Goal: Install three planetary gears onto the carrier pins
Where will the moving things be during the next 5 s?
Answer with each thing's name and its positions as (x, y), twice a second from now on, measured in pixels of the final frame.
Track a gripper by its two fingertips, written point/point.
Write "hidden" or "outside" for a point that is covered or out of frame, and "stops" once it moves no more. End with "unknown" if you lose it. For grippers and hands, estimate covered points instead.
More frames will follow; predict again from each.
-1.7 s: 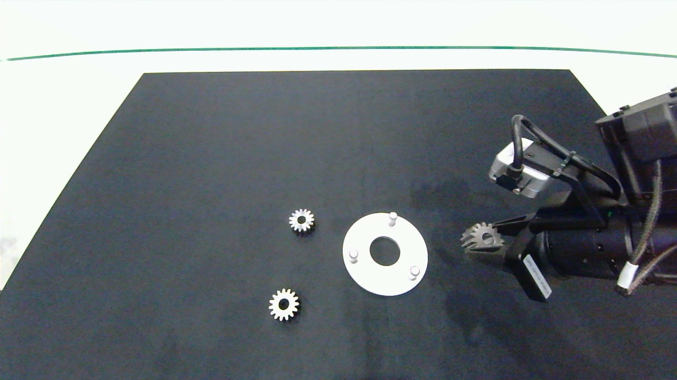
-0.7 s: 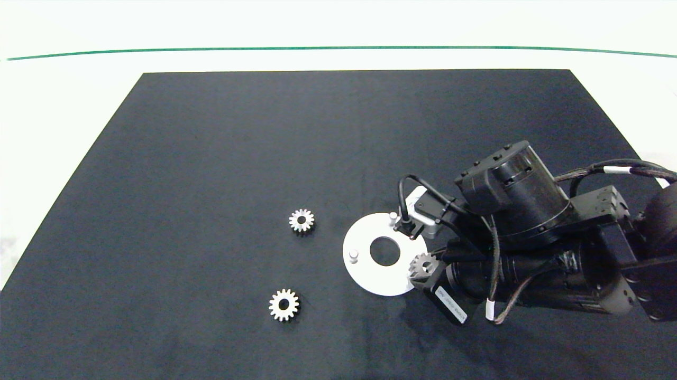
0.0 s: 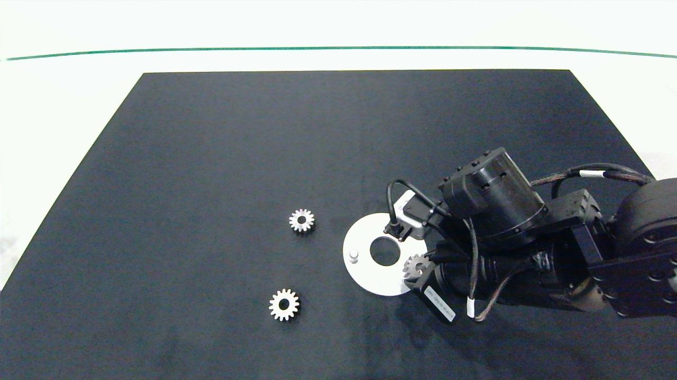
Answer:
robot's left gripper: outside outside outside outside (31, 324)/(106, 376) (178, 312)/(224, 379) (228, 293)/(272, 354) (254, 283)/(297, 338) (258, 286)/(297, 334) (264, 279)/(298, 318) (268, 282)/(295, 313)
robot's right gripper: (414, 269)/(418, 263) (411, 270)/(415, 265) (394, 290)/(431, 242) (433, 266)/(482, 218) outside outside stops

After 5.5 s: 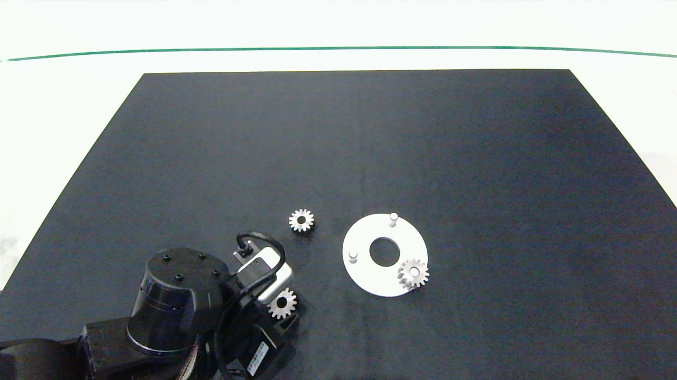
small silver gear: (281, 303) (281, 301) (281, 300) (281, 299) (281, 290) (307, 273) (339, 260) (355, 253) (357, 249) (354, 246) (353, 245)
robot's left gripper: (270, 288)/(290, 311) (274, 292)/(288, 308) (279, 294)/(286, 302) (281, 298)/(283, 300) (281, 289)/(282, 291) (302, 260)/(304, 262) (339, 256)/(341, 258) (356, 254)/(358, 256) (357, 249)/(359, 251) (353, 243)/(354, 244) (350, 245)/(352, 246)

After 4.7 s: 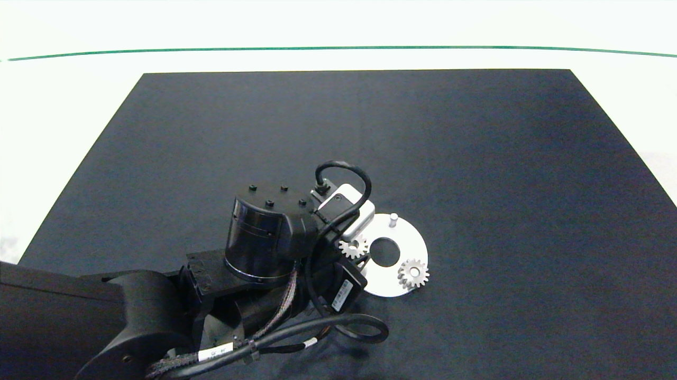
small silver gear: (353, 245) (352, 246) (354, 247) (353, 252) (356, 258) stops
robot's left gripper: (352, 243)/(354, 245) (351, 244)/(352, 245) (353, 244)/(354, 246) (351, 248)/(353, 250) (354, 251)/(356, 253) (354, 254)/(355, 255) (333, 233)/(379, 277) (317, 226)/(361, 273) (276, 181)/(318, 221) (283, 191)/(322, 227) (282, 199)/(317, 232)

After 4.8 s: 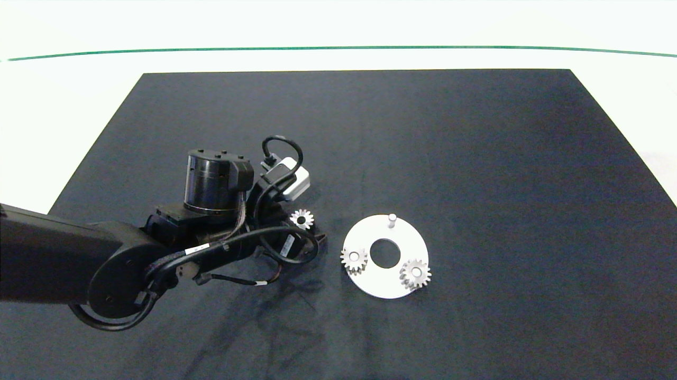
small silver gear: (301, 221) (301, 221) (300, 220) (299, 219) (297, 217) (301, 215) (308, 211) (332, 210) (367, 212) (390, 214) (396, 214)
robot's left gripper: (284, 198)/(321, 233) (278, 204)/(309, 233) (281, 208)/(306, 232) (285, 211)/(304, 229) (288, 215)/(301, 228) (290, 220)/(298, 227) (299, 217)/(304, 222) (314, 210)/(319, 215) (358, 212)/(364, 218) (384, 213)/(390, 219) (389, 212)/(395, 218)

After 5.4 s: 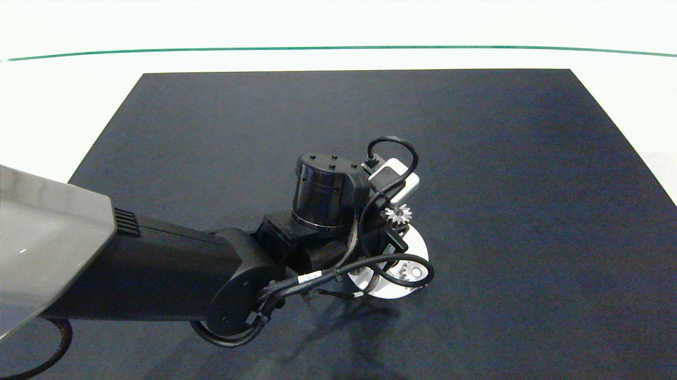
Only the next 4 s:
robot's left gripper: (389, 214)/(396, 219) (388, 210)/(395, 216) (388, 213)/(394, 219) (388, 215)/(394, 220) (390, 212)/(396, 218) (384, 211)/(390, 216) (383, 210)/(389, 216) (366, 195)/(408, 236) (362, 194)/(405, 235)

